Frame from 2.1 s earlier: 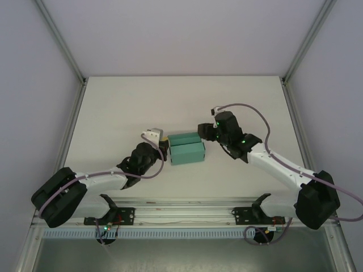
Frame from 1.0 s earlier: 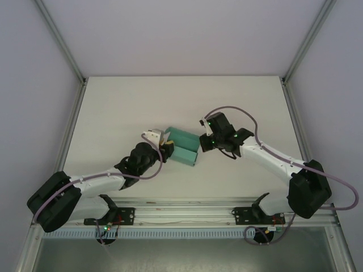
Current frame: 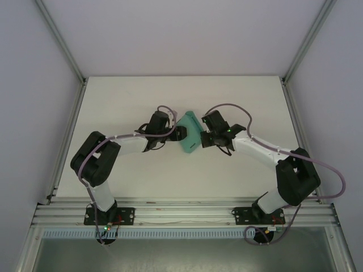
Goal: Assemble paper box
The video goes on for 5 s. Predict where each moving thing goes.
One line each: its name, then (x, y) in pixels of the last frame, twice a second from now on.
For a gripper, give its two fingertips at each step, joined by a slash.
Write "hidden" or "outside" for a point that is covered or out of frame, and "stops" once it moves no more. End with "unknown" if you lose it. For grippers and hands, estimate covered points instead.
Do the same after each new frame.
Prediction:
teal paper box: (190, 131) (183, 126) (180, 125) (179, 125) (180, 126) (181, 127) (181, 129) (181, 130) (181, 132) (181, 134) (178, 137)
robot's left gripper: (182, 132)/(189, 133) (184, 139)/(191, 140) (180, 139)/(189, 139) (156, 121)/(171, 119) (166, 121)/(173, 121) (170, 124)/(174, 124) (170, 127)/(175, 127) (170, 127)/(175, 127) (170, 127)/(176, 126) (170, 129)/(176, 128) (168, 132)/(178, 132)
robot's right gripper: (202, 138)/(202, 138) (196, 126)/(196, 126) (194, 123)/(194, 123) (194, 122)/(194, 122) (193, 122)/(193, 122) (194, 122)/(194, 121) (195, 124)/(195, 124) (194, 127)/(194, 127) (195, 128)/(195, 128) (194, 129)/(194, 129) (193, 132)/(193, 132)

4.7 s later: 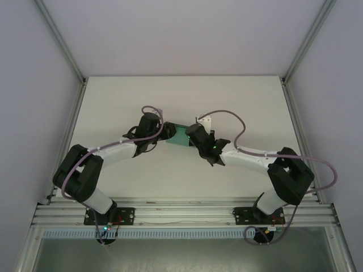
teal paper box: (181, 135) (177, 138) (174, 141) stops
robot's left gripper: (169, 129)/(177, 129) (162, 132)/(175, 133) (151, 128)/(163, 131) (153, 128)/(163, 133) (152, 129)/(161, 134) (157, 131)/(160, 132) (159, 133)/(159, 133) (159, 135)/(159, 135) (159, 134)/(159, 134) (158, 135)/(158, 135) (159, 139)/(159, 139)
robot's right gripper: (194, 132)/(194, 132) (191, 133)/(192, 133) (187, 134)/(187, 134) (186, 133)/(186, 133) (186, 133)/(186, 133) (185, 133)/(185, 133) (185, 133)/(185, 133) (185, 136)/(185, 136) stops

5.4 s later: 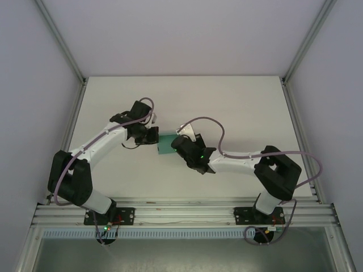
teal paper box: (173, 142) (176, 139) (178, 138) (179, 138) (179, 138) (179, 138) (180, 138) (181, 138) (182, 137) (180, 138) (179, 139)
robot's left gripper: (160, 141)/(160, 141) (163, 139)/(163, 139) (165, 137)/(165, 137) (162, 139)/(166, 139) (155, 131)/(165, 130) (163, 132)/(167, 131) (166, 131)/(167, 131) (167, 136)/(167, 136) (166, 132)/(170, 132) (161, 130)/(172, 130) (142, 113)/(160, 110)
robot's right gripper: (186, 137)/(186, 137) (182, 137)/(192, 130) (188, 119)/(197, 116) (189, 126)/(196, 124) (190, 126)/(195, 125) (190, 126)/(195, 125) (191, 127)/(194, 126) (192, 130)/(194, 129) (192, 127)/(195, 125) (192, 127)/(198, 125) (181, 124)/(195, 110)

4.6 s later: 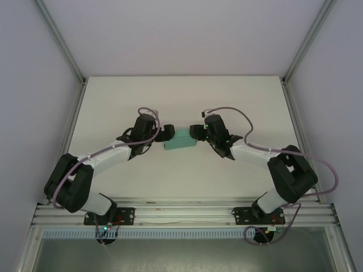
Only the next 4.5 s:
teal paper box: (180, 139) (179, 139) (179, 139) (181, 133) (185, 136) (189, 139) stops
robot's left gripper: (158, 129)/(174, 129) (135, 112)/(153, 108) (121, 124)/(139, 118) (121, 126)/(139, 119) (120, 126)/(138, 120) (119, 126)/(138, 120) (106, 123)/(126, 118) (106, 129)/(126, 126) (106, 125)/(126, 123) (106, 125)/(126, 123)
robot's right gripper: (189, 129)/(199, 125) (178, 129)/(188, 111) (179, 146)/(173, 130) (179, 139)/(176, 131) (188, 140)/(186, 127) (191, 150)/(191, 129) (223, 133)/(242, 122) (240, 131)/(261, 129) (245, 123)/(265, 125) (245, 123)/(264, 125)

